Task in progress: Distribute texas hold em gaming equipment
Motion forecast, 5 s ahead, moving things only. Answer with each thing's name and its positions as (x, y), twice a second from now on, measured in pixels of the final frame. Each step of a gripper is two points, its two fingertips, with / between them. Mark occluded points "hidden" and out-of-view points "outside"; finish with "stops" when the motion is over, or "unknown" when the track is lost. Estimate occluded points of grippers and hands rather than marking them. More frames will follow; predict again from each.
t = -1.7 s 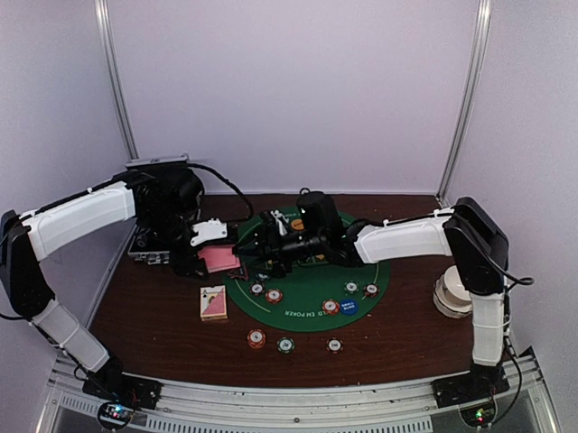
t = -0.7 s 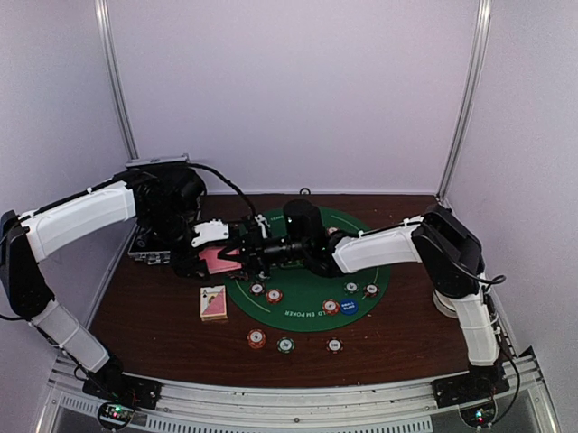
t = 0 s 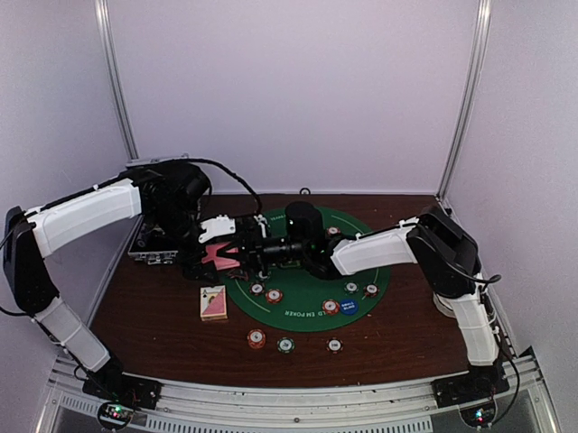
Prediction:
deck of red-backed cards: (220, 257) (221, 258) (222, 259) (222, 260) (221, 262) (219, 264) (218, 264) (216, 264) (210, 264) stops
red-backed playing card: (221, 256) (222, 257) (224, 258) (224, 259) (223, 260) (222, 262) (221, 261) (234, 253) (263, 238) (248, 249) (244, 262)
robot's left gripper: (215, 250)/(218, 282) (219, 252)/(221, 273) (219, 253)/(221, 275) (218, 256)/(219, 277) (214, 258)/(215, 280) (212, 258)/(213, 281) (211, 258)/(213, 280) (211, 256)/(212, 279) (202, 257)/(205, 279) (200, 260)/(202, 282) (200, 261)/(202, 284)
robot's right gripper: (218, 255)/(220, 259) (219, 257)/(222, 263) (217, 256)/(226, 272) (222, 259)/(232, 271) (230, 256)/(240, 268) (234, 254)/(240, 263) (233, 254)/(235, 258) (237, 255)/(237, 255) (276, 236)/(276, 236) (256, 247)/(256, 247) (255, 258)/(266, 264)

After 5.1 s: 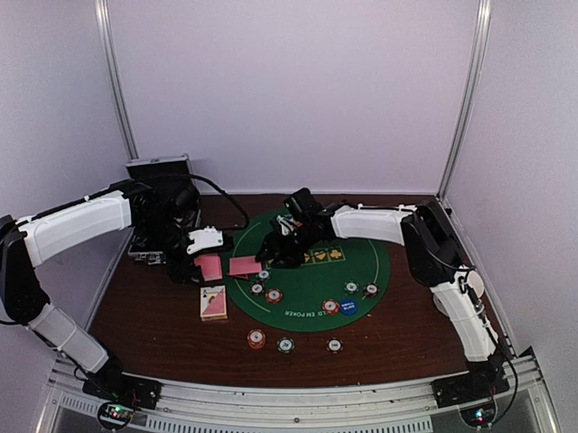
deck of red-backed cards: (207, 267) (208, 266) (211, 260) stops
red-backed playing card: (207, 266) (208, 265) (211, 258) (212, 255) (212, 254) (213, 254) (214, 253) (214, 254) (214, 255) (228, 247) (268, 221)
robot's left gripper: (200, 262)/(202, 284) (200, 261)/(203, 283) (204, 253)/(207, 275) stops
robot's right gripper: (257, 260)/(272, 266) (254, 239)/(274, 251) (230, 250)/(244, 266) (217, 251)/(229, 267) (206, 256)/(217, 272) (215, 256)/(224, 268) (224, 252)/(231, 260) (224, 252)/(232, 262) (226, 254)/(228, 257) (231, 255)/(231, 255) (273, 226)/(273, 226)

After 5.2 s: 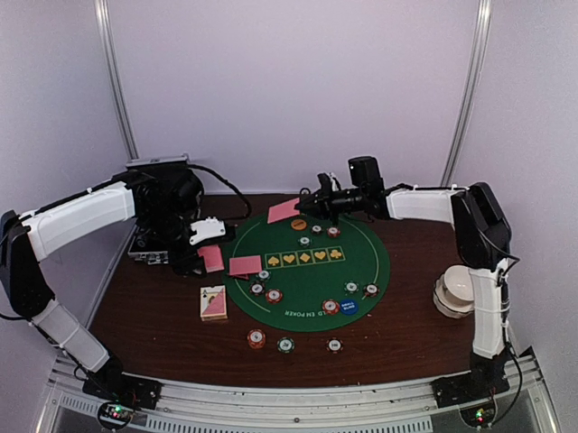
red-backed playing card: (284, 210) (301, 210) (302, 228) (302, 228) (302, 228) (302, 228) (302, 228) hidden (302, 228) hidden hidden
red-backed playing card: (209, 258) (208, 259) (208, 260) (208, 260) (210, 255) (213, 250) (213, 249) stops
robot's right gripper: (296, 209)/(296, 209) (311, 213)/(311, 213) (312, 214)/(324, 222) (304, 214)/(332, 223) (263, 260)/(289, 274) (235, 252)/(252, 266) (228, 250)/(242, 265) (217, 246)/(229, 262) (205, 250)/(217, 266) (215, 250)/(224, 263) (223, 247)/(227, 254)

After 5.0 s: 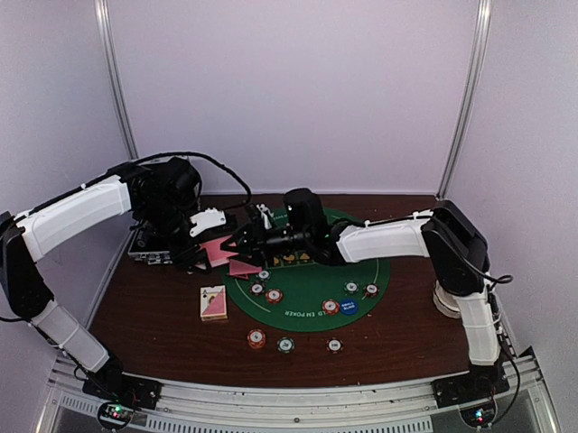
red-backed playing card: (218, 249) (224, 247) (291, 249) (323, 273) (326, 289) stops
robot's right gripper: (223, 247)/(227, 254) (229, 247)/(229, 247) (290, 245)/(291, 246) (331, 274)/(331, 274) (332, 276)/(342, 281) (315, 249)/(332, 256) (247, 252)/(260, 265) (222, 246)/(234, 262) (209, 251)/(220, 266) (216, 252)/(224, 265) (227, 249)/(231, 256)

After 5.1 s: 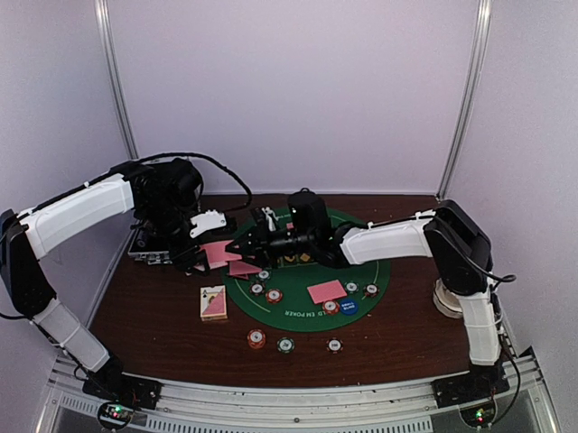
red-backed playing card: (222, 251) (230, 251) (238, 252) (245, 253) (245, 258) (245, 263) stops
robot's right gripper: (228, 249)/(231, 254) (236, 246)/(236, 246) (260, 234)/(260, 234) (250, 252)/(251, 253) (252, 259)/(262, 264) (258, 239)/(275, 245) (236, 247)/(252, 259) (216, 249)/(230, 263) (207, 248)/(220, 263) (212, 249)/(220, 260) (226, 244)/(229, 249)

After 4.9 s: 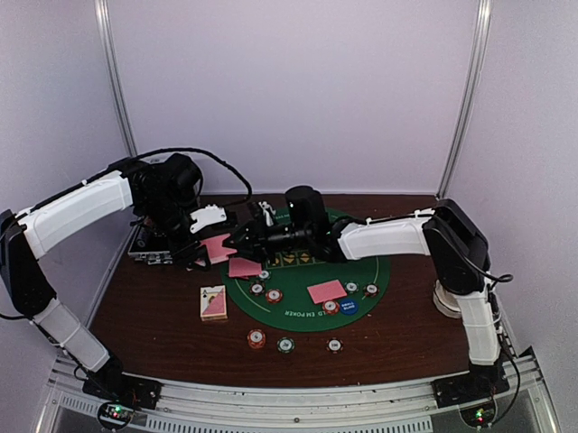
red-backed playing card: (218, 246) (225, 244) (272, 219) (299, 211) (300, 226) (298, 229) (298, 229) (298, 229) hidden hidden hidden
robot's right gripper: (225, 244)/(229, 250) (234, 240)/(234, 240) (287, 209)/(287, 210) (306, 209)/(306, 209) (307, 209)/(314, 213) (307, 205)/(331, 213) (288, 217)/(312, 231) (248, 237)/(269, 253) (233, 248)/(252, 263) (215, 246)/(232, 263) (204, 250)/(220, 267)

